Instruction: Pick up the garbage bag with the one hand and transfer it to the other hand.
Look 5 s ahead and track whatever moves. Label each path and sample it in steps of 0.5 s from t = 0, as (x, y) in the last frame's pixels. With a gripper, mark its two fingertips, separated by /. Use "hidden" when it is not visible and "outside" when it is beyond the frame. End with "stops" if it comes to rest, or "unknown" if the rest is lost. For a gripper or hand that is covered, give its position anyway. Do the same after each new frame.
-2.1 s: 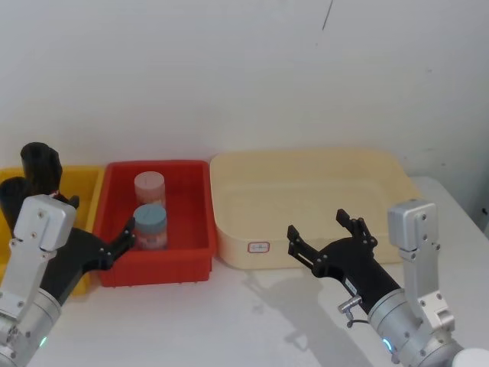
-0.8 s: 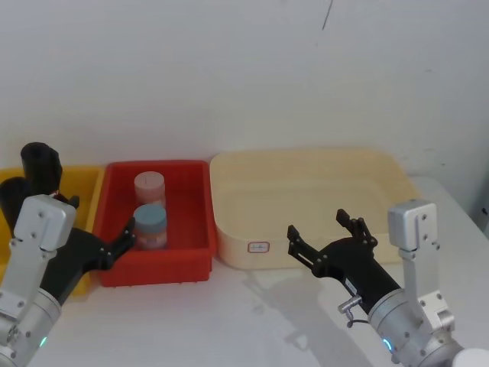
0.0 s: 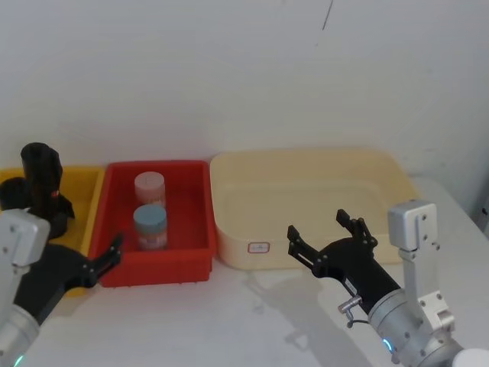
black garbage bag roll: (28, 226) (28, 226) (28, 226) (28, 226) (28, 226) (31, 225) (36, 217) (51, 177) (81, 119) (131, 113) (170, 127)
left gripper: (61, 218)/(119, 238) (9, 240)/(79, 247) (0, 229)/(38, 232) (0, 215)/(37, 218) (1, 202)/(49, 207) (4, 193)/(56, 198) (13, 183)/(52, 187) (25, 138)/(64, 142) (50, 76)/(92, 84) (102, 68)/(140, 76) (149, 81)/(181, 91)
right gripper: (292, 230)/(341, 214) (292, 230)/(341, 214) (293, 230)/(342, 214) (295, 230)/(345, 214) (295, 230)/(345, 214) (295, 230)/(345, 214) (295, 230)/(344, 214) (294, 230)/(343, 214) (290, 229)/(339, 212) (277, 221)/(327, 201) (241, 206)/(288, 180)

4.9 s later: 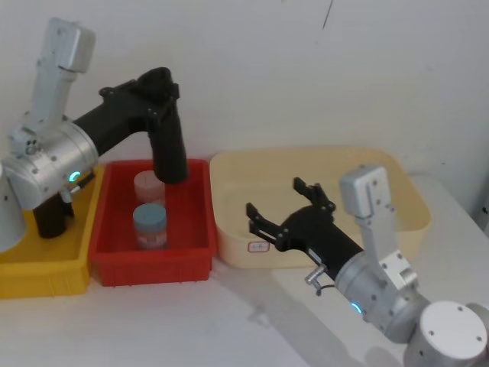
black garbage bag roll: (164, 125) (192, 133) (209, 139) (216, 140) (222, 140) (224, 140) (224, 140) (224, 139) (228, 137) (233, 134) (260, 130)
left gripper: (142, 79)/(175, 89) (172, 88)/(204, 97) (189, 93)/(221, 102) (195, 94)/(227, 104) (198, 94)/(231, 105) (199, 95)/(232, 106) (199, 95)/(232, 106) (200, 95)/(233, 106) (203, 95)/(237, 106) (206, 94)/(243, 108) (195, 95)/(236, 112)
right gripper: (250, 208)/(297, 183) (213, 200)/(257, 171) (200, 192)/(240, 161) (205, 183)/(247, 153) (210, 176)/(253, 149) (212, 173)/(255, 147) (211, 169)/(254, 144) (210, 162)/(250, 141) (216, 157)/(247, 142) (221, 153)/(250, 140) (247, 149)/(274, 137)

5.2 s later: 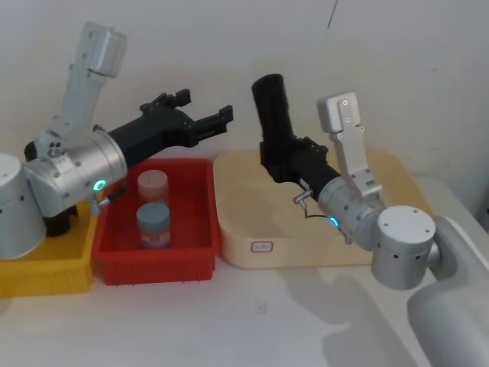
black garbage bag roll: (276, 128) (304, 141) (310, 167) (300, 199) (295, 211) (297, 210) (297, 210) (297, 210) (297, 210) hidden hidden
left gripper: (186, 96)/(229, 113) (145, 105)/(191, 120) (102, 122)/(152, 135) (76, 136)/(129, 147) (67, 141)/(121, 151) (64, 142)/(119, 152) (63, 142)/(118, 152) (63, 142)/(118, 152) (65, 142)/(120, 152) stops
right gripper: (264, 147)/(290, 137) (295, 160)/(320, 148) (305, 176)/(336, 155) (303, 185)/(345, 158) (294, 193)/(333, 166) (265, 207)/(301, 179) (230, 204)/(267, 177) (208, 205)/(243, 173) (185, 213)/(221, 179) (167, 222)/(205, 189) (154, 227)/(192, 196)

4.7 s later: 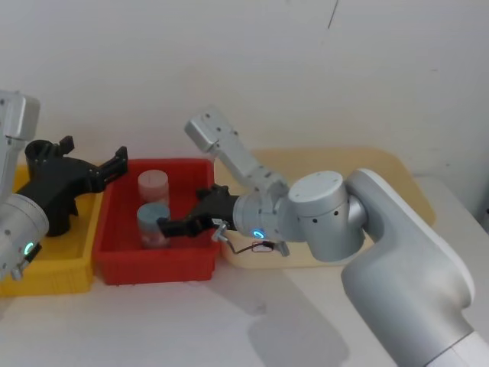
jar with blue lid: (151, 227) (151, 227) (151, 227) (151, 227) (151, 227) (174, 206) (221, 168) (266, 165) (264, 213) (257, 219) (257, 219)
jar with pink lid: (151, 197) (151, 197) (151, 197) (151, 197) (151, 197) (151, 197) (155, 197) (161, 197) stops
red plastic bin: (155, 222) (155, 222) (155, 222) (155, 222) (155, 222) (156, 222) (161, 221) (168, 221) stops
beige plastic tub: (318, 207) (318, 207) (318, 207) (318, 207) (318, 207) (318, 207) (323, 207) (329, 206) stops
right gripper: (161, 224)/(200, 193) (150, 228)/(187, 198) (138, 233)/(173, 203) (134, 234)/(164, 206) (135, 232)/(157, 210) (160, 210)/(181, 191) (207, 170)/(230, 156) (267, 132)/(301, 124) (287, 140)/(330, 132) (268, 174)/(311, 158) (249, 207)/(290, 182)

